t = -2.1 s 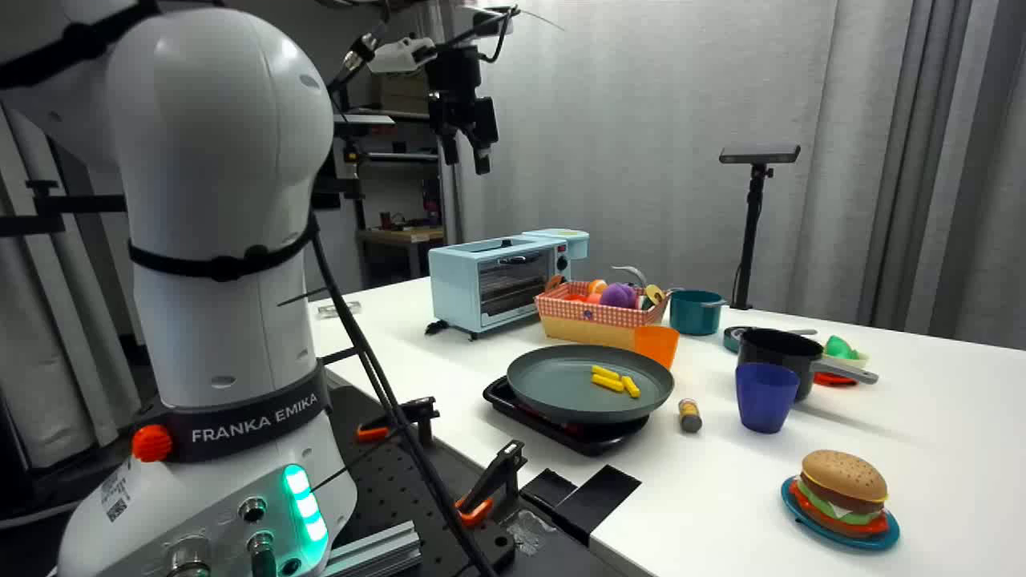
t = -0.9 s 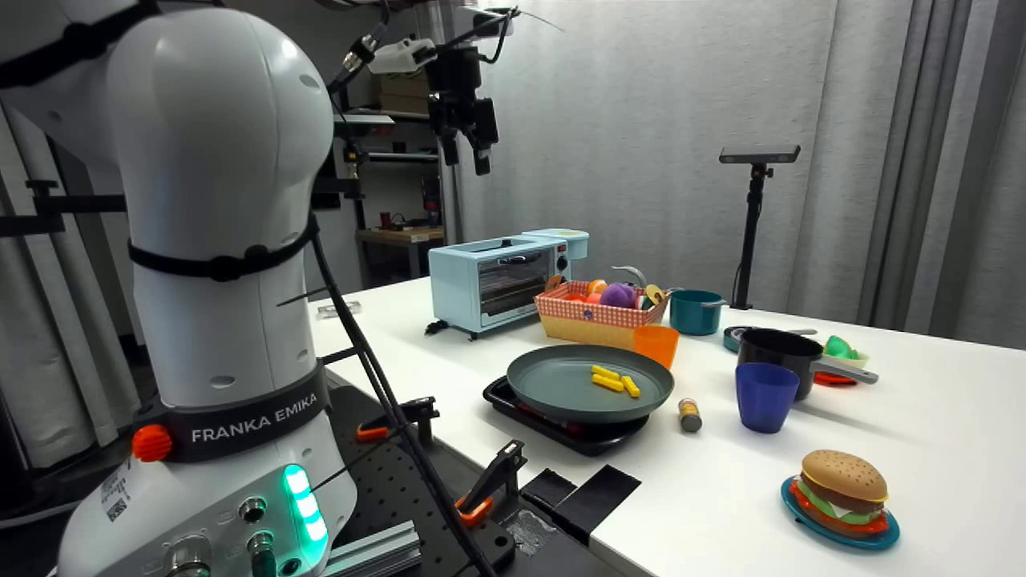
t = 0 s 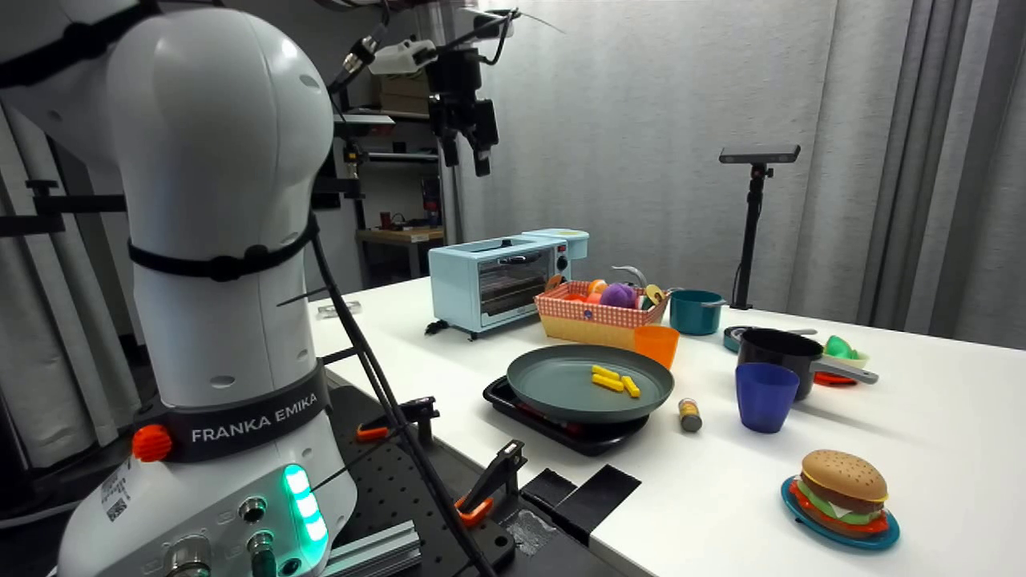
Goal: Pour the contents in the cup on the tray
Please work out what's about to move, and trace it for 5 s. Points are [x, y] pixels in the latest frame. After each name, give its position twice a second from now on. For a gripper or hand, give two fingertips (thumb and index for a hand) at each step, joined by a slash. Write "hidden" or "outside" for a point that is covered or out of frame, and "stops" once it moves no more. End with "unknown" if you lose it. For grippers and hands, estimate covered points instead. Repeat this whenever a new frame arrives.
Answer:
human hand: outside outside outside outside outside outside [0, 381]/[26, 393] outside outside [0, 355]/[21, 365] [0, 365]/[24, 375]
gripper: [484, 174]/[455, 166] [491, 196]/[464, 187] [541, 210]/[511, 205] [608, 222]/[572, 220] [674, 242]/[631, 241] [700, 291]/[654, 284] [702, 342]/[656, 326] [695, 359]/[650, 340] [695, 359]/[650, 340] [717, 354]/[669, 333] [738, 360]/[687, 338]

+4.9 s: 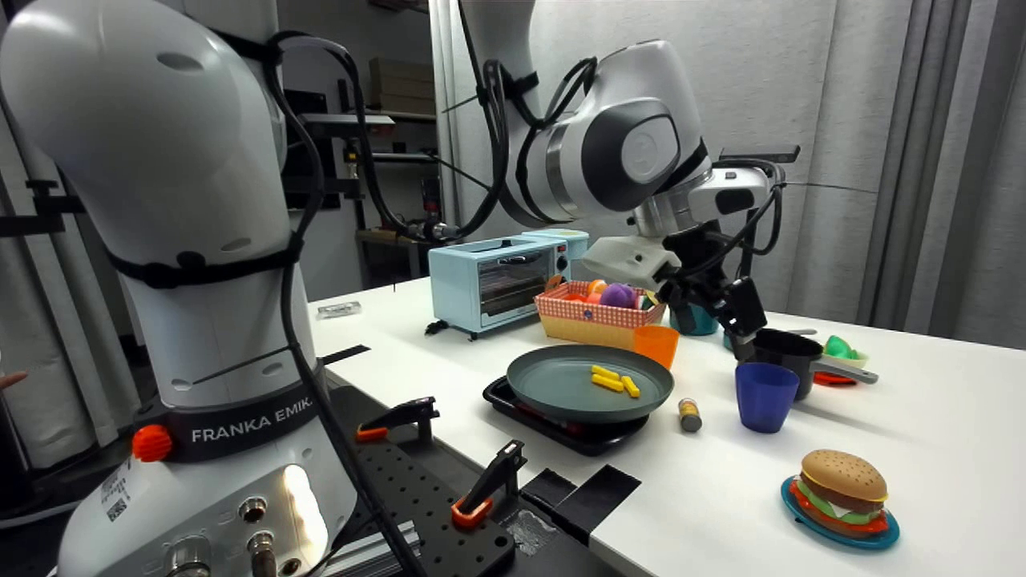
human hand: [0, 365]/[26, 375] [0, 365]/[18, 375] [3, 365]/[41, 374] [6, 364]/[66, 372] [18, 359]/[76, 367] [33, 361]/[92, 369] [29, 357]/[87, 367] [18, 363]/[78, 373] [20, 366]/[76, 377] [26, 375]/[79, 386] [33, 382]/[86, 392]
gripper: [742, 353]/[690, 331] [714, 375]/[664, 349] [766, 366]/[704, 343] [756, 368]/[695, 346] [772, 377]/[707, 356] [771, 377]/[706, 357] [780, 375]/[713, 359] [801, 368]/[731, 355] [814, 373]/[741, 358] [809, 378]/[737, 363] [808, 389]/[736, 373]

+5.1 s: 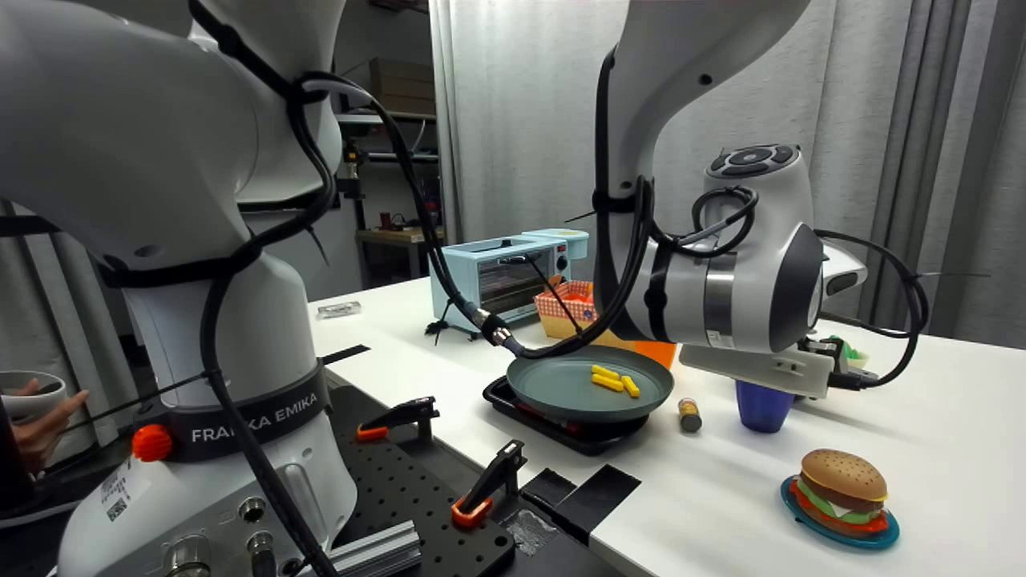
blue plastic cup: [765, 396] [765, 396] [765, 396] [758, 393] [760, 393] [766, 393] [768, 384] [751, 353] [726, 324] [689, 313] [670, 319]
human hand: [34, 383]/[87, 393] [49, 379]/[99, 387] [66, 369]/[114, 377] [69, 369]/[116, 377] [71, 369]/[106, 386] [59, 364]/[97, 382] [7, 326]/[39, 341] outside outside outside outside
gripper: [807, 391]/[735, 374] [806, 391]/[734, 374] [787, 399]/[719, 381] [784, 392]/[718, 376] [790, 392]/[726, 377] [789, 390]/[736, 378] [791, 383]/[738, 372] [774, 347]/[722, 341] [750, 312]/[699, 311] [710, 297]/[662, 298] [681, 303]/[633, 305]

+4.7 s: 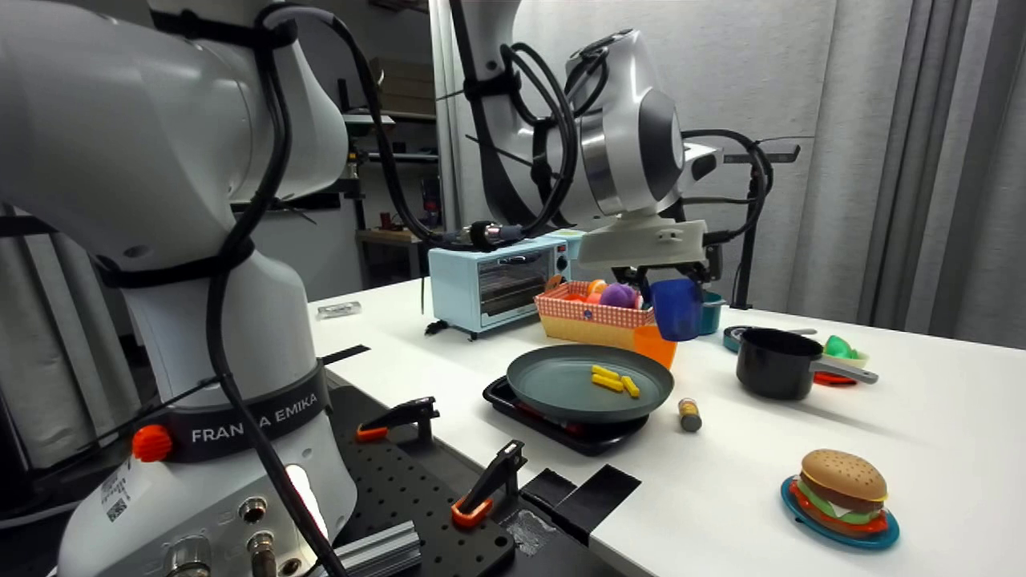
blue plastic cup: [677, 309] [666, 323] [657, 336] [656, 338] [658, 301] [674, 251] [689, 200] [680, 170] [672, 145] [672, 154] [672, 163]
gripper: [697, 297]/[649, 299] [677, 302]/[628, 305] [678, 318]/[627, 330] [673, 318]/[624, 338] [670, 276]/[631, 306] [679, 225]/[652, 260] [681, 182]/[669, 214] [670, 157]/[673, 182] [651, 124]/[660, 150] [659, 132]/[671, 165] [648, 145]/[660, 178]

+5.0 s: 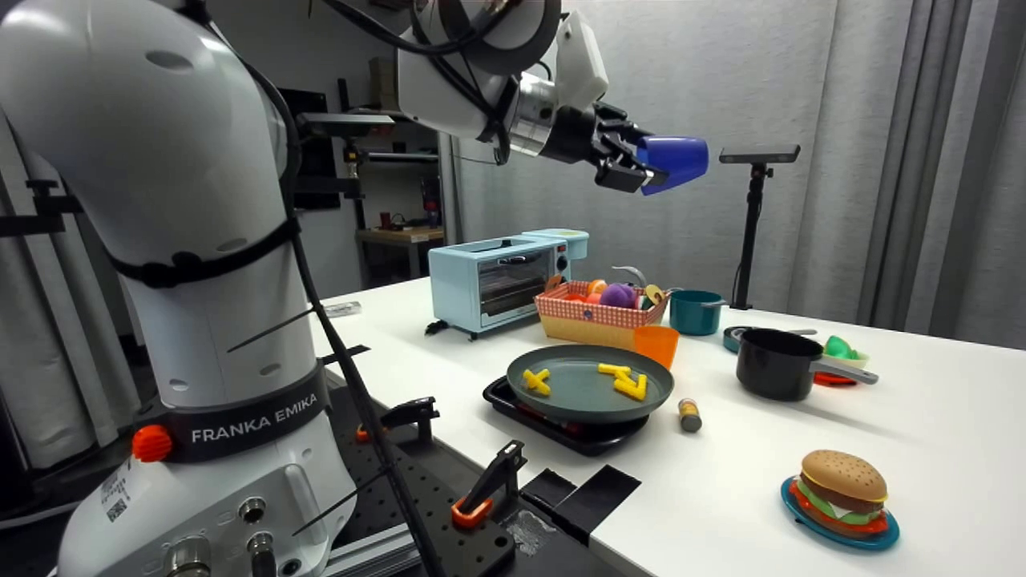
blue plastic cup: [672, 163] [697, 168] [722, 169] [729, 181] [722, 201] [720, 226] [722, 252] [729, 278] [741, 308] [758, 333] [771, 357]
human hand: outside outside outside outside outside outside outside outside [3, 337]/[37, 357] [16, 348]/[52, 368] [24, 356]/[59, 375]
gripper: [648, 145]/[660, 178] [678, 149]/[678, 191] [720, 133]/[699, 185] [738, 142]/[698, 193] [737, 166]/[688, 206] [736, 204]/[686, 225] [739, 235]/[693, 238] [745, 266]/[699, 263] [759, 296]/[711, 290] [784, 325]/[734, 315] [792, 351]/[740, 339]

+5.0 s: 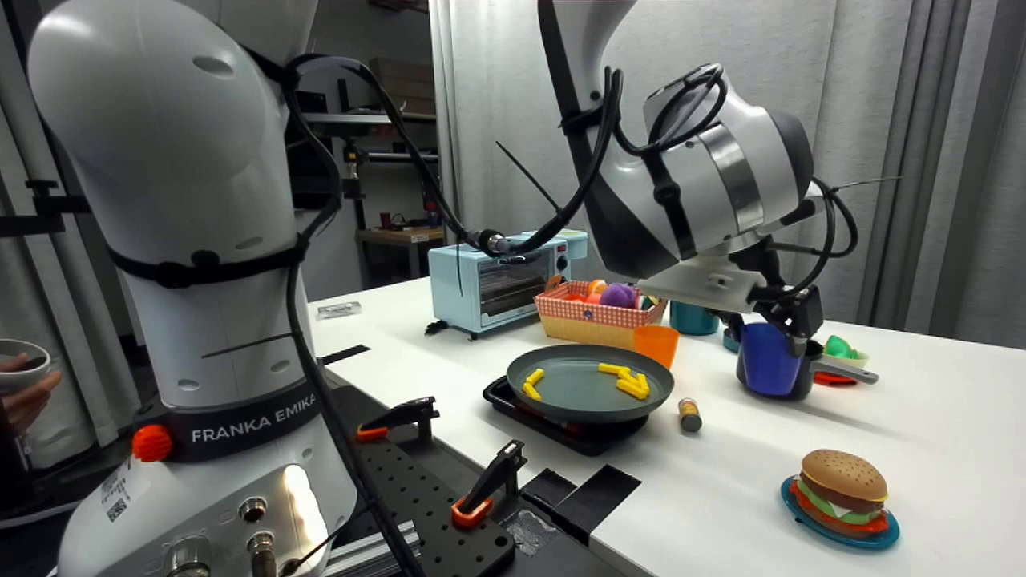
blue plastic cup: [771, 357] [757, 378] [741, 393] [731, 396] stops
human hand: [24, 356]/[59, 375] [26, 353]/[61, 372] [25, 349]/[73, 367] [14, 334]/[71, 349] [4, 308]/[50, 322] [0, 285]/[29, 297] outside outside outside outside outside
gripper: [792, 351]/[740, 339] [778, 375]/[729, 360] [761, 390]/[714, 375] [755, 390]/[696, 372] [753, 378]/[695, 361] [759, 346]/[699, 336] [740, 311]/[681, 307] [684, 286]/[630, 283] [658, 271]/[605, 269] stops

